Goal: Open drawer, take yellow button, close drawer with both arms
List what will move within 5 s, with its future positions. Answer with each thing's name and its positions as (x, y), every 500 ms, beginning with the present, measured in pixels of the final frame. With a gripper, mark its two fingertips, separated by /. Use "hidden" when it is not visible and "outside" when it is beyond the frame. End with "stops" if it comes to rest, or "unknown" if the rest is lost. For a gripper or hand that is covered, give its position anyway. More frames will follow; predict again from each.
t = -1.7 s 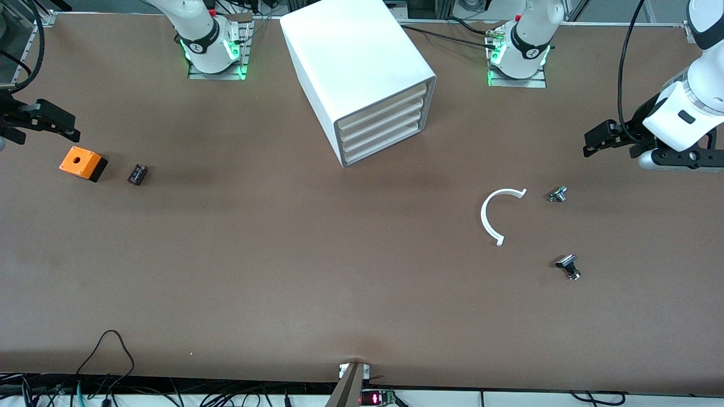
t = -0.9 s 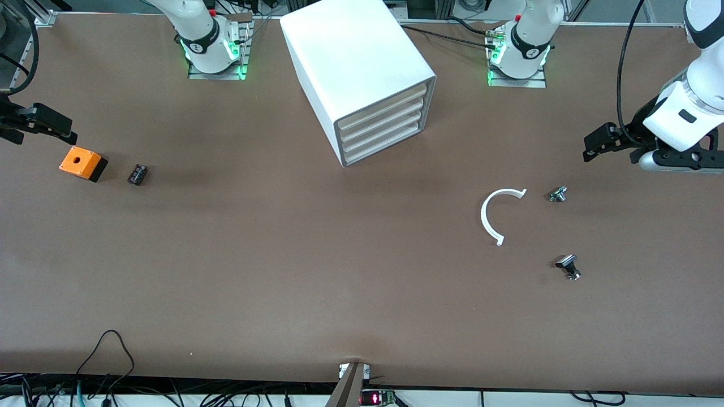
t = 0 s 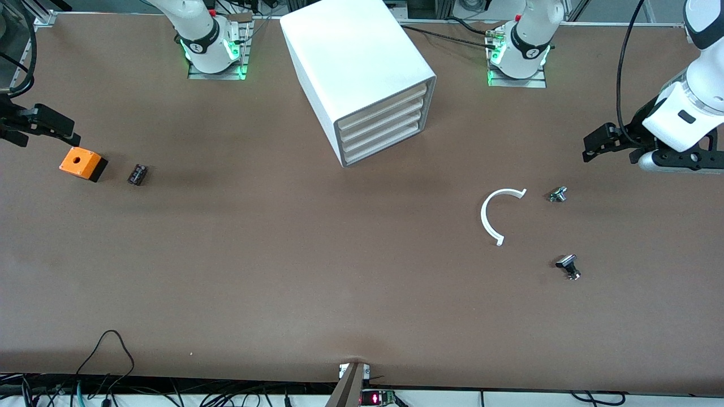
robot's left gripper: (585, 158)/(629, 160) (585, 159)/(628, 160) (585, 159)/(628, 160) (579, 152)/(622, 155) (563, 159)/(603, 161) (554, 146)/(593, 149) (514, 137)/(549, 144) (479, 135)/(499, 144) (446, 123)/(453, 133) (417, 116)/(424, 128) (398, 96)/(407, 111)
robot's right gripper: (28, 142)/(76, 143) (28, 142)/(76, 143) (23, 142)/(72, 143) (23, 142)/(73, 143) (23, 143)/(73, 143) (35, 164)/(83, 165) (58, 189)/(103, 189) (87, 182)/(132, 179) (122, 173)/(165, 165) (129, 176)/(169, 156) (135, 182)/(171, 150)

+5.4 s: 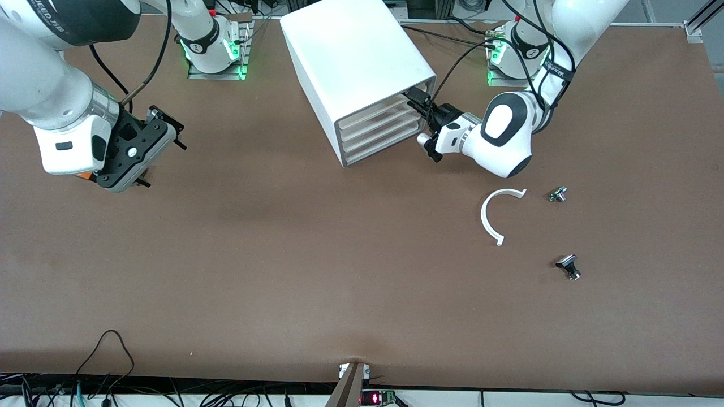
white top drawer: (361, 64) (361, 64) (364, 70) (382, 99) (397, 124) (401, 134) stops
robot's left gripper: (400, 89)/(408, 101) (400, 92)/(404, 97) (400, 93)/(401, 95) (422, 130)/(423, 132) (435, 149)/(437, 152) (456, 174)/(467, 185) (532, 199)/(558, 220) (600, 185)/(641, 205) (611, 164)/(657, 169) (608, 163)/(653, 166) (607, 163)/(652, 165)
robot's right gripper: (147, 182)/(180, 149) (157, 185)/(182, 147) (168, 195)/(186, 155) (183, 205)/(199, 165) (190, 207)/(206, 167) (241, 188)/(250, 147) (335, 162)/(332, 125) (385, 144)/(375, 109) (396, 155)/(384, 123) (401, 169)/(389, 139) (407, 175)/(394, 146)

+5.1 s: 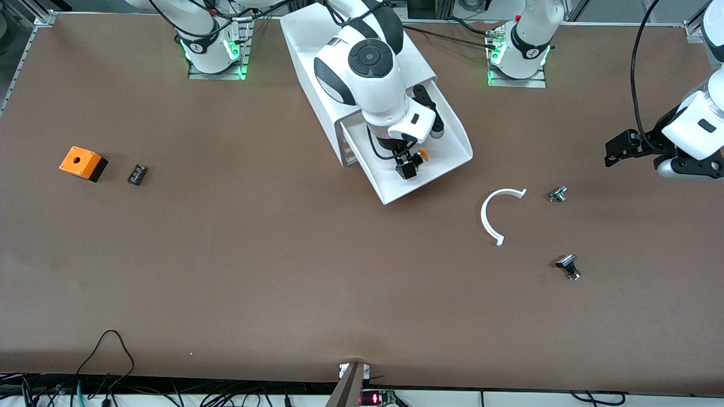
yellow push button with black body: (412, 164) (412, 164) (412, 164) (412, 162) (410, 150) (408, 138) (357, 169) (299, 207) (226, 229) (196, 230) (194, 223)
robot's left gripper: (608, 163)/(653, 166) (608, 164)/(653, 166) (607, 164)/(653, 167) (607, 164)/(652, 167) (607, 164)/(653, 167) (608, 164)/(653, 167) (608, 164)/(653, 167) (609, 165)/(653, 168) (609, 172)/(655, 175) (577, 175)/(620, 178) (511, 197)/(550, 194)
robot's right gripper: (408, 175)/(395, 146) (407, 177)/(395, 148) (411, 179)/(399, 151) (411, 176)/(403, 159) (414, 171)/(408, 158) (407, 152)/(401, 138) (352, 186)/(352, 169) (287, 219)/(292, 202) (212, 236)/(221, 221) (179, 232)/(188, 220) (184, 228)/(192, 215)

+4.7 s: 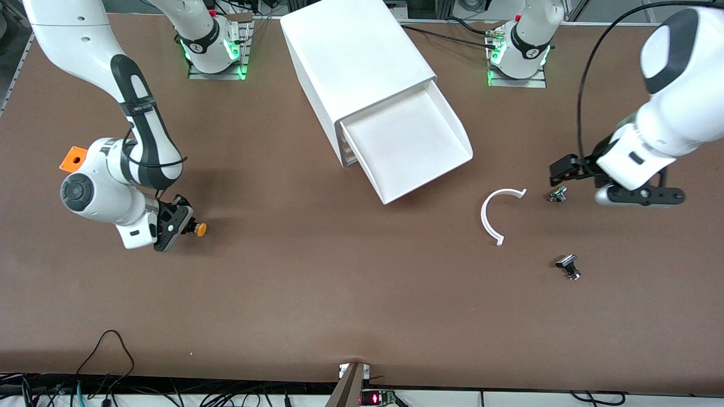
white top drawer: (402, 136) (402, 136) (402, 136) (402, 136) (390, 116) (378, 95) (369, 78) (365, 72) stops
robot's left gripper: (552, 183)/(593, 184) (487, 203)/(524, 197) (443, 213)/(473, 199) (427, 204)/(455, 188) (413, 186)/(440, 170) (388, 152)/(417, 140) (379, 138)/(407, 126) (379, 132)/(407, 121) (374, 126)/(402, 116) (384, 137)/(412, 125) (423, 174)/(451, 160)
robot's right gripper: (182, 231)/(190, 219) (179, 231)/(190, 212) (163, 237)/(180, 209) (156, 234)/(178, 203) (180, 205)/(213, 185) (160, 193)/(200, 192) (68, 187)/(113, 194) (50, 168)/(95, 177) (40, 160)/(84, 168) (47, 157)/(91, 162) (43, 157)/(88, 161)

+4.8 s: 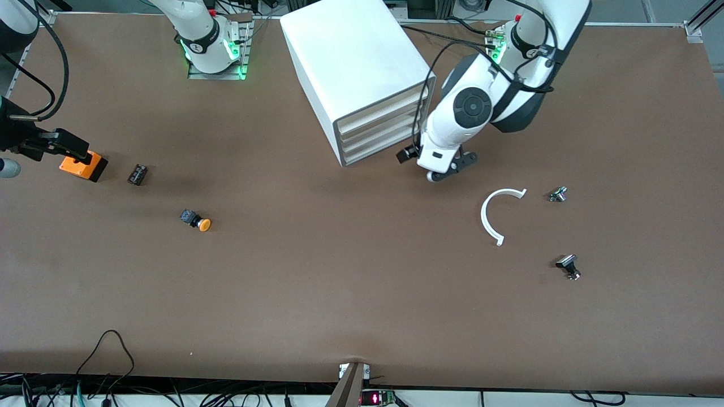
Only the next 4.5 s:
robot's left gripper: (404, 158)/(432, 144) (451, 185)/(480, 169) (529, 182)/(564, 166) (582, 171)/(619, 153) (589, 169)/(626, 151) (586, 167)/(622, 150) (584, 170)/(620, 153) (584, 171)/(620, 154) (584, 171)/(620, 154) (585, 167)/(627, 159)

